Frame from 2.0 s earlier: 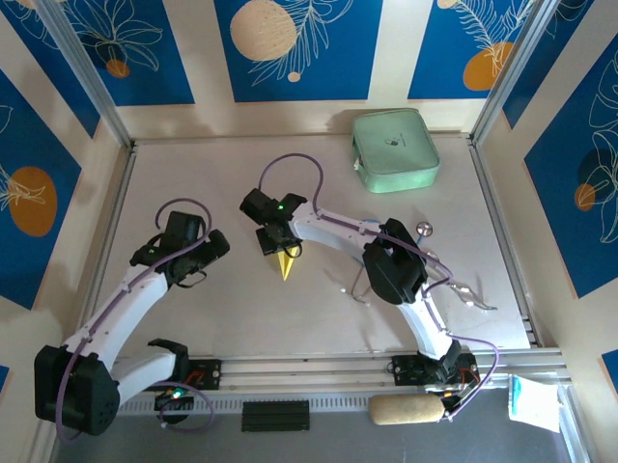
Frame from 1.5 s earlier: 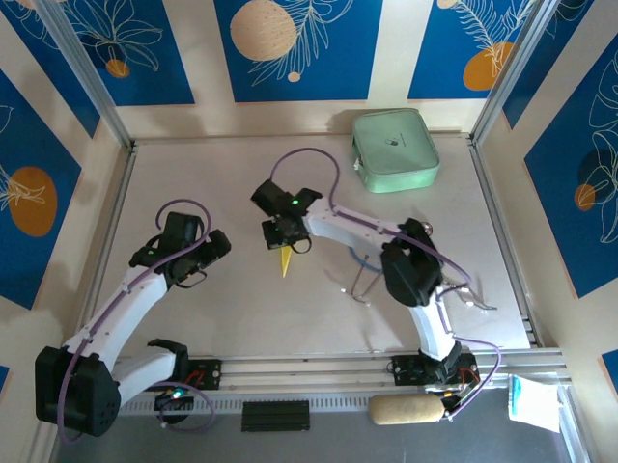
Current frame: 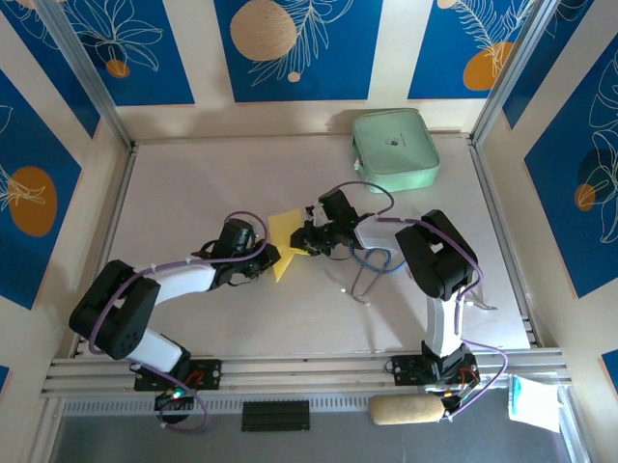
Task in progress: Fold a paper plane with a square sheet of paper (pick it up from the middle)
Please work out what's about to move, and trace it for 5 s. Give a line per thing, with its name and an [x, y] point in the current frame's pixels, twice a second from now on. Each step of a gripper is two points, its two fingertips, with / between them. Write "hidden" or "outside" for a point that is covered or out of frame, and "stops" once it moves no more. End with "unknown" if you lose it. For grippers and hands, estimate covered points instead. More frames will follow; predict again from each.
yellow paper plane: [284, 241] [283, 242] [282, 244] [281, 245] [290, 246] [303, 245] [307, 245] stops
robot's left gripper: [277, 259]/[280, 257] [277, 259]/[278, 259] [277, 261]/[278, 261] [278, 261]/[278, 261] [282, 259]/[285, 257] [297, 262]/[298, 261] [297, 261]/[297, 260] [300, 258]/[300, 258] [300, 259]/[301, 259] [296, 256]/[302, 253] [293, 255]/[305, 261]
robot's right gripper: [290, 247]/[294, 248] [288, 246]/[293, 249] [293, 245]/[299, 250] [292, 245]/[297, 249] [300, 248]/[300, 248] [317, 247]/[318, 247] [318, 249]/[318, 249] [309, 250]/[315, 256] [316, 248]/[319, 251] stops

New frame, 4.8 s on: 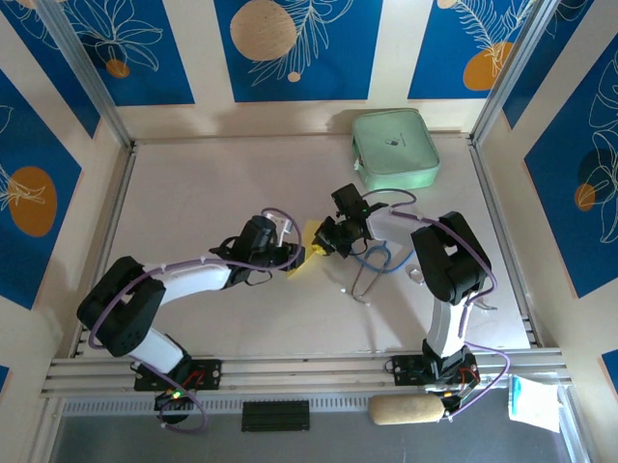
robot's left gripper: [291, 250]/[303, 253] [298, 261]/[307, 269] [300, 265]/[305, 270] [303, 268]/[305, 270] [307, 273]/[307, 274] [305, 271]/[308, 275] [301, 269]/[306, 276] [301, 269]/[304, 274] [303, 273]/[304, 274] [306, 274]/[306, 274] [300, 269]/[300, 269]
robot's right gripper: [316, 248]/[316, 249] [317, 250]/[317, 250] [317, 250]/[317, 251] [315, 249]/[321, 255] [317, 252]/[325, 260] [321, 256]/[324, 258] [322, 257]/[322, 257] [322, 255]/[322, 255] [320, 246]/[331, 256] [337, 219]/[349, 229] [335, 229]/[345, 236]

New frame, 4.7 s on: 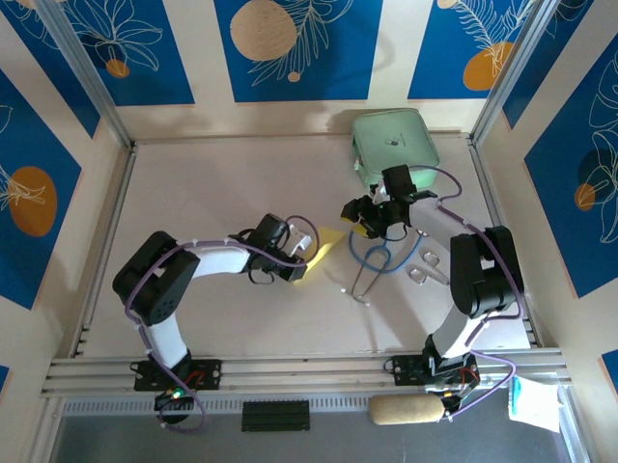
robot's right gripper: [342, 219]/[354, 229] [324, 238]/[332, 242] [309, 249]/[314, 251] [302, 242]/[306, 244] [299, 242]/[303, 244] [302, 241]/[305, 243] [305, 241]/[309, 243] [300, 243]/[303, 245] stops

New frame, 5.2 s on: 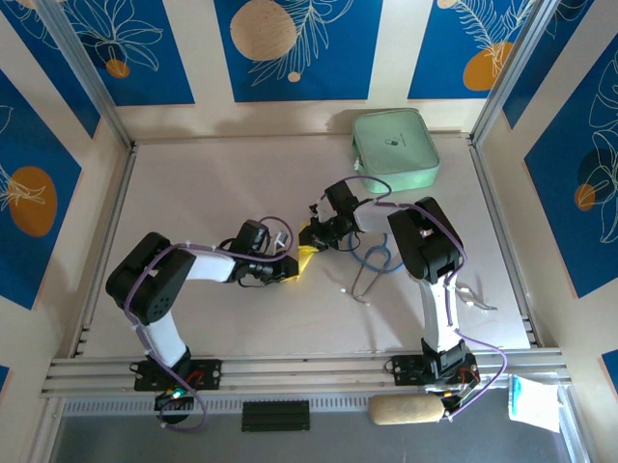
robot's left gripper: [299, 274]/[301, 273] [292, 263]/[298, 261] [307, 262]/[309, 261] [306, 266]/[307, 265] [305, 269]/[306, 268] [304, 271]/[305, 271] [302, 274]/[303, 274] [299, 280]/[299, 280] stops

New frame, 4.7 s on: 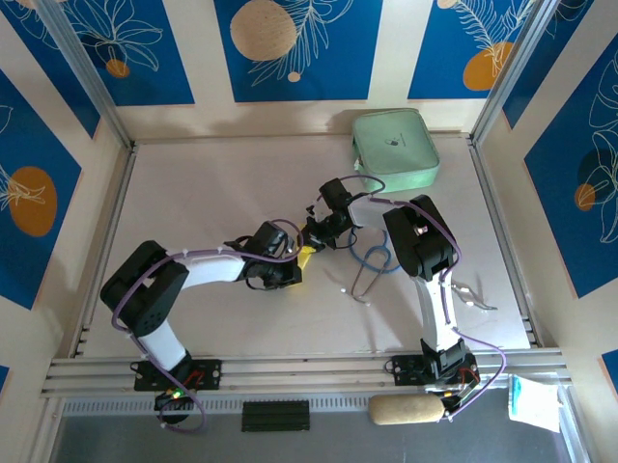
robot's left gripper: [301, 281]/[301, 281] [300, 283]/[300, 283] [304, 269]/[304, 269] [301, 280]/[302, 280] [293, 289]/[293, 289] [300, 269]/[300, 269] [298, 270]/[299, 270] [299, 270]/[300, 270] [304, 264]/[304, 264] stops

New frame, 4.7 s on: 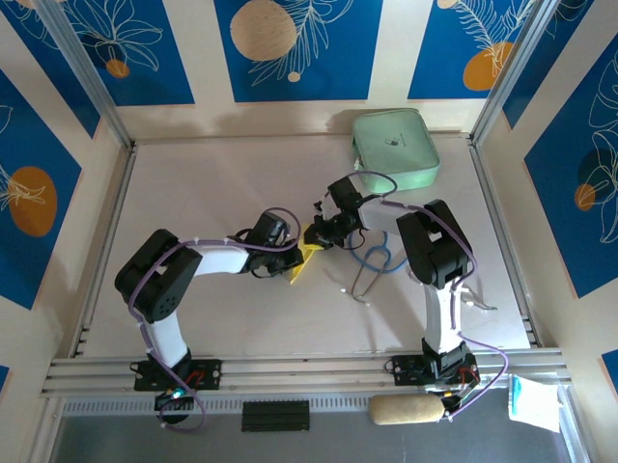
yellow paper plane: [306, 249] [307, 249] [308, 249] [307, 249] [307, 249] [307, 249] [308, 251] [291, 237] [269, 248] [280, 255] [284, 255]
robot's left gripper: [301, 261]/[301, 261] [300, 262]/[301, 262] [300, 262]/[301, 262] [299, 260]/[302, 259] [238, 238]/[265, 227] [213, 251]/[243, 237] [213, 252]/[243, 239] [199, 253]/[228, 237] [226, 257]/[240, 246] [256, 264]/[266, 256] [271, 255]/[280, 248]
robot's right gripper: [305, 245]/[307, 246] [308, 247]/[310, 248] [326, 229]/[327, 231] [340, 210]/[343, 212] [316, 234]/[331, 238] [308, 243]/[324, 246] [319, 249]/[322, 250] [298, 232]/[299, 232] [278, 245]/[279, 245] [288, 251]/[290, 252] [291, 251]/[292, 252]

